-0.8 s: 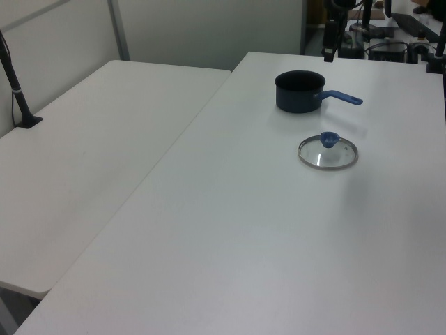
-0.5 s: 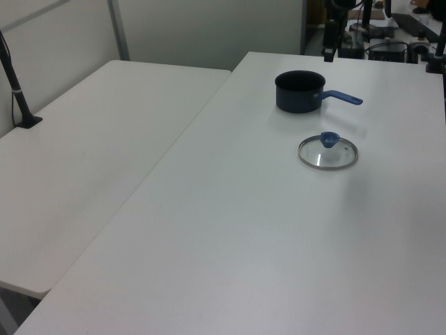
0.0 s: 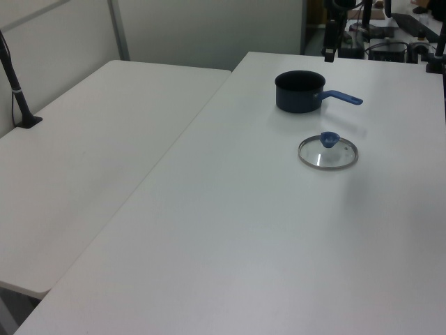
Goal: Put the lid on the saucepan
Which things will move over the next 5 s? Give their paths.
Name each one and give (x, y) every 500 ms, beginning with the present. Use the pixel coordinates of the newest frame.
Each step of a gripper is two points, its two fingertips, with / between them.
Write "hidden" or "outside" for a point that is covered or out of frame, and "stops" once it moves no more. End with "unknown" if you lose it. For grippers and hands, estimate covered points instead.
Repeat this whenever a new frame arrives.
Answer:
glass lid with blue knob: (328, 151) (328, 151) (329, 151) (333, 150) (333, 148) (329, 146) (306, 110) (292, 80) (296, 70) (298, 74) (301, 77)
gripper: (336, 48)/(329, 62) (346, 77)/(343, 93) (337, 116)/(325, 132) (337, 133)/(327, 148) (337, 132)/(325, 145) (335, 136)/(325, 146) (314, 95)/(303, 104) (295, 67)/(283, 74) (303, 56)/(291, 64) (305, 61)/(293, 70) (307, 65)/(296, 73)

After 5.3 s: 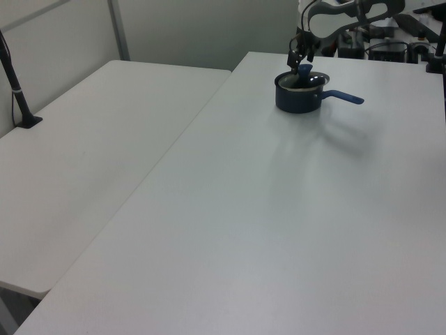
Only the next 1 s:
gripper: (309, 62)/(295, 73) (320, 33)/(301, 44) (339, 30)/(322, 43)

